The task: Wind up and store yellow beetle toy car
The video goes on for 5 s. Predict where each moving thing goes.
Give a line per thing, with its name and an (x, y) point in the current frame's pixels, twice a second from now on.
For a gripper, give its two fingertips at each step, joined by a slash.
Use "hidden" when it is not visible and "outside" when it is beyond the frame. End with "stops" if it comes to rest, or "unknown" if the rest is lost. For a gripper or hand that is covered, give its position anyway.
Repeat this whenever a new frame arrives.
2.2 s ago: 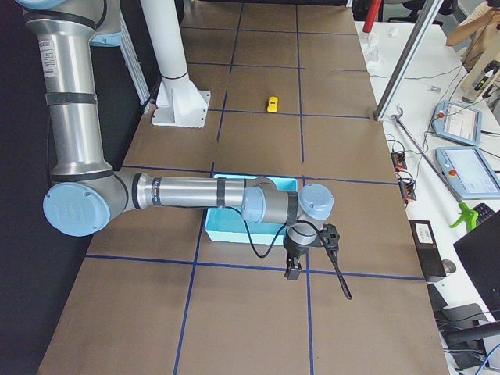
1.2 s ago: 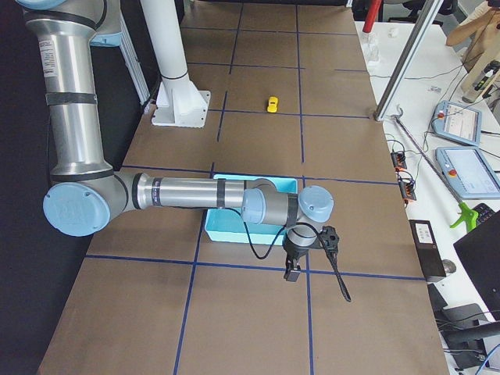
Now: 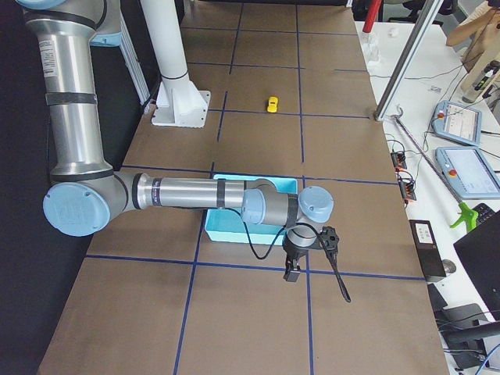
robot's left gripper: outside outside/(276, 1) (292, 5)/(287, 13) (294, 42)/(281, 46) (292, 62)/(277, 63) (291, 76)/(274, 75) (287, 90)/(270, 89) (283, 96)/(266, 94) (282, 99)/(266, 98) (282, 104)/(266, 103) (281, 105)/(265, 104)
robot's right gripper: (286, 251)/(287, 277) (286, 252)/(287, 279) (286, 253)/(287, 279) (286, 253)/(286, 280) (286, 253)/(286, 280) (284, 255)/(285, 282) (285, 257)/(285, 284) (285, 259)/(285, 286) (284, 259)/(285, 286) (282, 263)/(282, 290) (282, 264)/(282, 291)

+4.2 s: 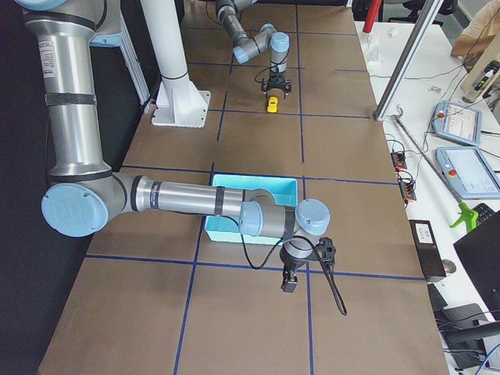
robot's right gripper: (284, 260)/(284, 287) (282, 264)/(282, 291) (281, 264)/(281, 291) (280, 267)/(279, 294) (279, 268)/(278, 295) (279, 268)/(278, 296) (278, 269)/(278, 296) (279, 269)/(278, 296) (278, 269)/(278, 296) (276, 272)/(275, 299) (278, 273)/(277, 300)

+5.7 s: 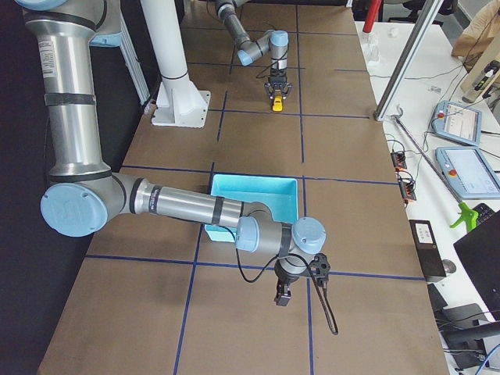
yellow beetle toy car: (277, 102) (277, 99) (276, 96) (274, 111) (272, 136) (270, 155) (270, 160) (270, 166) stops
robot's left gripper: (281, 106)/(273, 105) (279, 101)/(271, 100) (279, 96)/(271, 95) (283, 91)/(267, 91) (285, 87)/(269, 86) (287, 73)/(271, 74) (291, 46)/(276, 49) (302, 17)/(292, 24) (294, 1)/(289, 9) outside/(279, 6) outside/(278, 5)
robot's right gripper: (278, 272)/(278, 300) (279, 271)/(279, 298) (280, 270)/(279, 298) (280, 270)/(279, 298) (280, 270)/(279, 297) (282, 268)/(282, 296) (284, 265)/(284, 292) (291, 250)/(293, 277) (294, 216)/(301, 240) (280, 172)/(294, 190) (272, 161)/(292, 170)

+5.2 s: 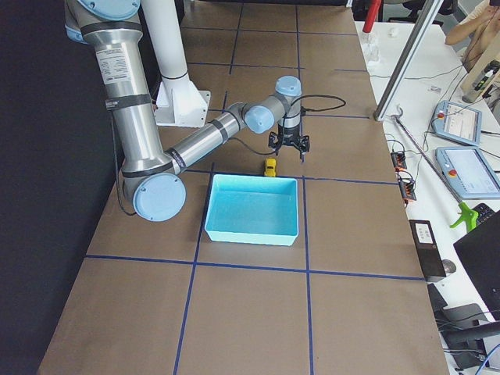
yellow beetle toy car: (270, 168) (270, 168) (270, 168) (270, 168) (270, 168) (270, 168) (271, 166) (272, 162) (273, 158) (267, 179) (260, 201)
robot's right gripper: (276, 157)/(297, 162) (276, 152)/(297, 154) (273, 156)/(293, 159) (268, 160)/(288, 163) (264, 161)/(283, 163) (261, 162)/(281, 164) (260, 164)/(279, 166) (266, 163)/(276, 164) (269, 154)/(280, 155) (252, 175)/(264, 176) (251, 205)/(263, 205)

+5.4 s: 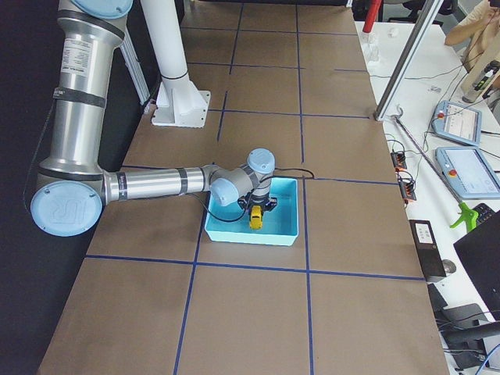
robot's right gripper: (251, 213)/(262, 214) (248, 212)/(259, 213) (244, 209)/(263, 210) (242, 198)/(265, 202) (243, 214)/(265, 230) (247, 229)/(255, 256) (257, 247)/(249, 275) (270, 253)/(257, 279) (272, 256)/(261, 283) (266, 258)/(258, 287) (266, 257)/(258, 285)

